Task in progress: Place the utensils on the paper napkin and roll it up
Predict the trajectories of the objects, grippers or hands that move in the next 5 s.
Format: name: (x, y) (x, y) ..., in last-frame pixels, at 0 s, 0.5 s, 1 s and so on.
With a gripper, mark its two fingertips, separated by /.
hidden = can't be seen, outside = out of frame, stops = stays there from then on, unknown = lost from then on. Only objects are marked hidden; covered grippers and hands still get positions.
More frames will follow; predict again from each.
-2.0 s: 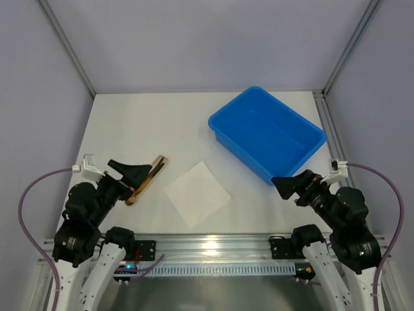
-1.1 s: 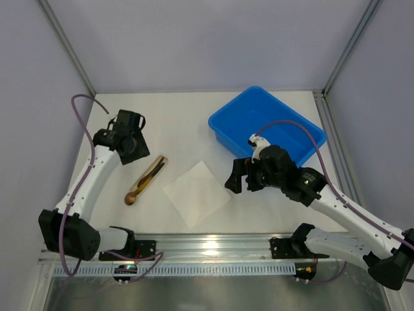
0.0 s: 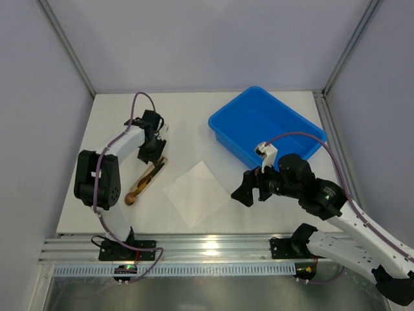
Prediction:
robot's left gripper: (149, 164)/(156, 166) (151, 166)/(156, 168) (155, 170)/(159, 171) (155, 170)/(157, 171) (153, 169)/(155, 169) (151, 161)/(151, 161) (151, 166)/(155, 167) (149, 173)/(154, 174) stops

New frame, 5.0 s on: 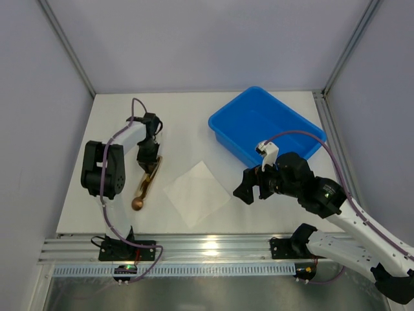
gold knife with dark green handle: (148, 179) (145, 174) (161, 177) (198, 195) (197, 202) stops
robot's left gripper: (149, 172)/(151, 173) (147, 164)/(148, 164) (164, 162)/(166, 162) (200, 184)/(202, 184) (199, 193)/(201, 193) (193, 193)/(195, 194) (195, 195)/(197, 195) stops

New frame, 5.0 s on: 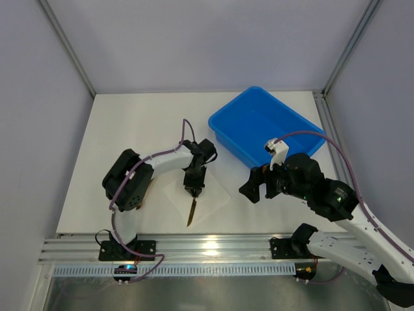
copper fork: (150, 175) (150, 175) (150, 175) (150, 175) (150, 175) (149, 175) (149, 174) (149, 173) (147, 171) (154, 173) (177, 199)
robot's left gripper: (194, 196)/(198, 196) (194, 190)/(202, 191) (168, 168)/(175, 168) (147, 167)/(154, 168) (148, 164)/(154, 164) (150, 166)/(157, 166) (152, 165)/(157, 166) (154, 166)/(155, 166) (150, 164)/(150, 164) (153, 158)/(154, 158) (181, 189)/(181, 189)

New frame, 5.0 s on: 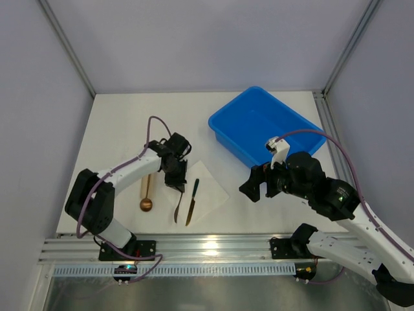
copper fork: (179, 202) (188, 202) stops
robot's left gripper: (183, 191)/(183, 191) (192, 192)/(192, 192) (193, 189)/(194, 189) (191, 189)/(195, 189) (186, 185)/(192, 185) (150, 171)/(154, 170) (143, 180)/(147, 179) (145, 182)/(149, 181) (146, 184)/(149, 183) (148, 184)/(148, 184) (146, 178)/(146, 178)

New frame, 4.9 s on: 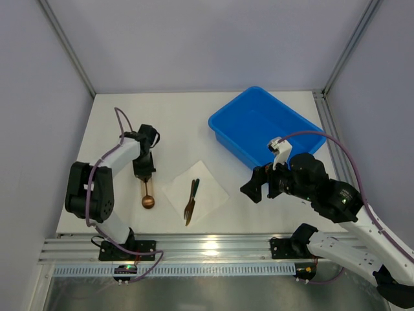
round copper spoon: (146, 181) (176, 180) (196, 194) (197, 197) (193, 203) stops
robot's left gripper: (146, 181)/(146, 181) (180, 179)/(180, 179) (198, 192)/(198, 192) (200, 194)/(200, 194) (196, 200)/(196, 200) (196, 200)/(196, 200) (195, 200)/(197, 200) (194, 200)/(198, 201) (194, 180)/(201, 181) (174, 154)/(186, 152) (190, 156)/(202, 155)
robot's right gripper: (241, 188)/(260, 178) (241, 188)/(260, 178) (241, 188)/(259, 178) (241, 188)/(259, 178) (241, 188)/(259, 178) (241, 188)/(259, 178) (241, 188)/(260, 178) (241, 188)/(260, 178) (239, 187)/(258, 177) (228, 184)/(246, 177) (221, 184)/(237, 178)

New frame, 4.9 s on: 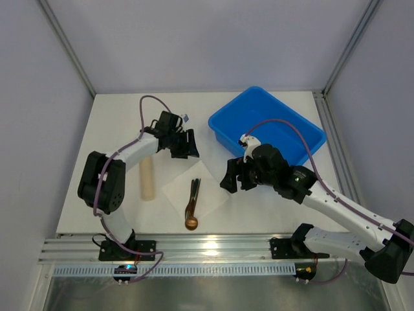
robot's left gripper: (188, 158)/(199, 156) (195, 154)/(205, 155) (198, 164)/(205, 165) (200, 167)/(204, 168) (199, 167)/(203, 167) (197, 169)/(202, 170) (196, 174)/(201, 175) (194, 179)/(200, 180) (193, 180)/(199, 181) stops
robot's right gripper: (221, 184)/(237, 179) (223, 184)/(239, 179) (226, 185)/(242, 179) (226, 185)/(242, 179) (226, 186)/(241, 179) (225, 186)/(241, 179) (219, 185)/(236, 180) (214, 173)/(217, 172) (208, 174)/(208, 174) (203, 174)/(203, 174) (201, 177)/(201, 177)

